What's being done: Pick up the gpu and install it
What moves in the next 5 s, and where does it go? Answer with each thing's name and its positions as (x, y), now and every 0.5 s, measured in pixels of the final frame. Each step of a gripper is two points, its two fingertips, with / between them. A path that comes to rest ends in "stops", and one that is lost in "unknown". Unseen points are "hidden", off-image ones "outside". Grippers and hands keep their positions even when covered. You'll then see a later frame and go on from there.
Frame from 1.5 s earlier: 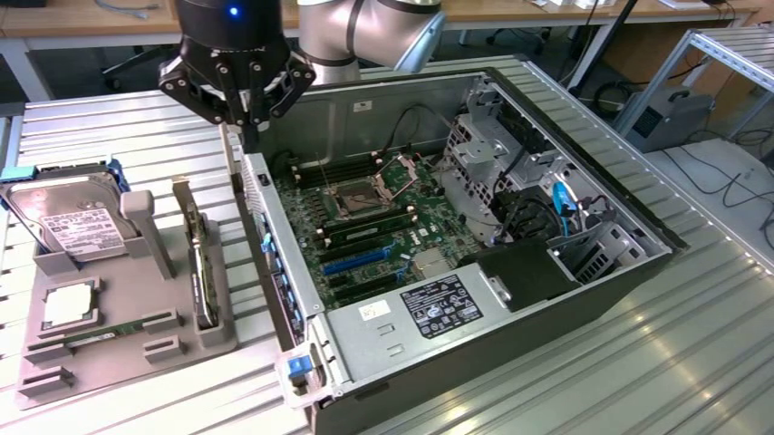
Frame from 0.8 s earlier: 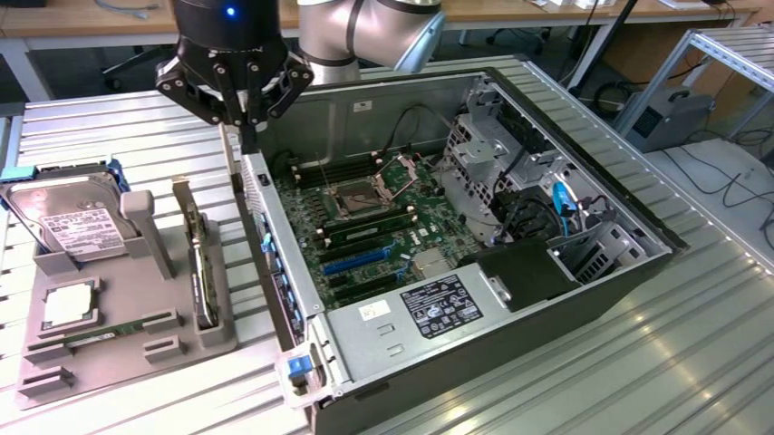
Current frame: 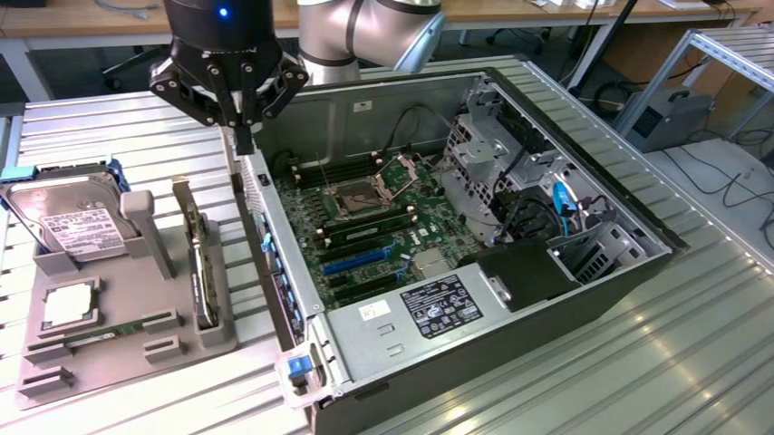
gripper: (246, 148)/(246, 148) (240, 150)/(240, 150) (235, 151)/(235, 151) (234, 151)/(233, 151) (232, 151)/(232, 152) (231, 152)/(230, 152) (230, 152)/(229, 152) (228, 152)/(227, 153) stops

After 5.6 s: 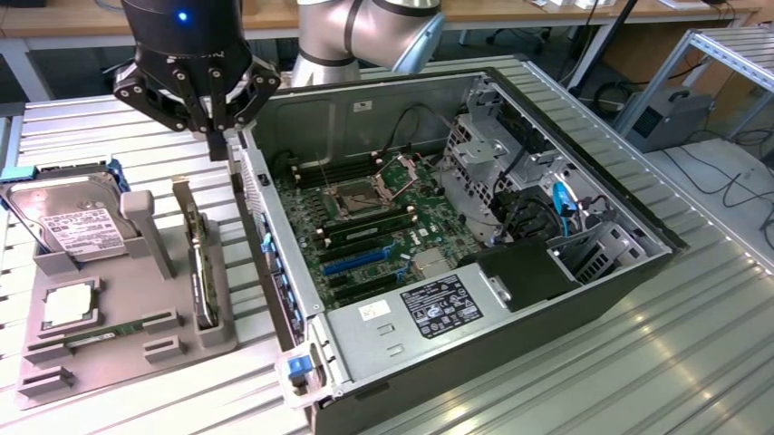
gripper: (220, 154)/(219, 154) (217, 155)/(216, 155) (214, 155)/(213, 155) (212, 156)/(211, 156) (209, 157)/(208, 157) (206, 157)/(205, 157) (203, 158)/(202, 158) (201, 158)/(200, 159) stops

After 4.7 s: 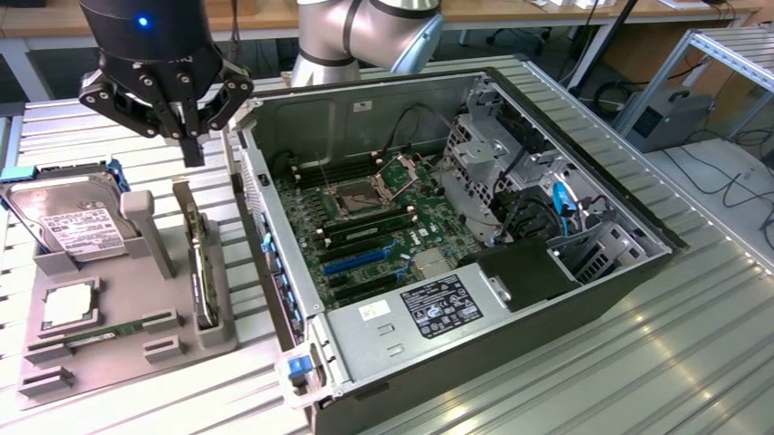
gripper: (196, 160)/(195, 160) (194, 160)/(193, 160) (191, 161)/(190, 161) (189, 162)/(188, 162) (187, 162)/(186, 162) (185, 163)/(184, 163) (183, 163)/(182, 163) (181, 164)/(181, 164) (179, 164)/(179, 164) stops

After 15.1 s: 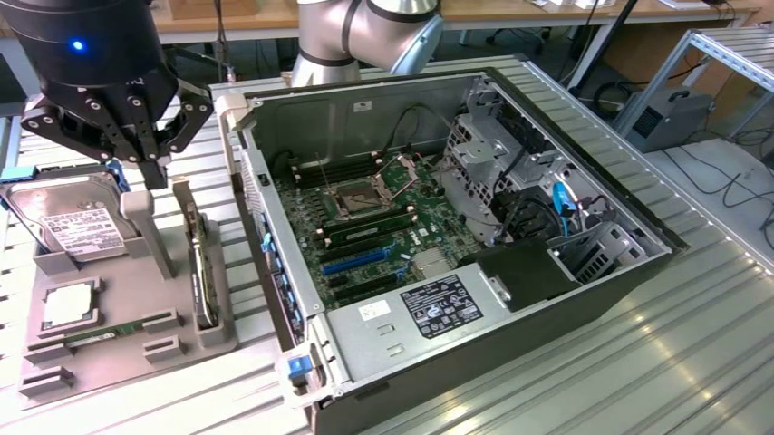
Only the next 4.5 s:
gripper: (159, 182)/(158, 182) (159, 183)/(158, 184) (160, 186)/(159, 186) (160, 187)/(159, 187) (160, 189)/(159, 189) (160, 192)/(160, 192) (161, 194)/(160, 194) (161, 196)/(160, 196) stops

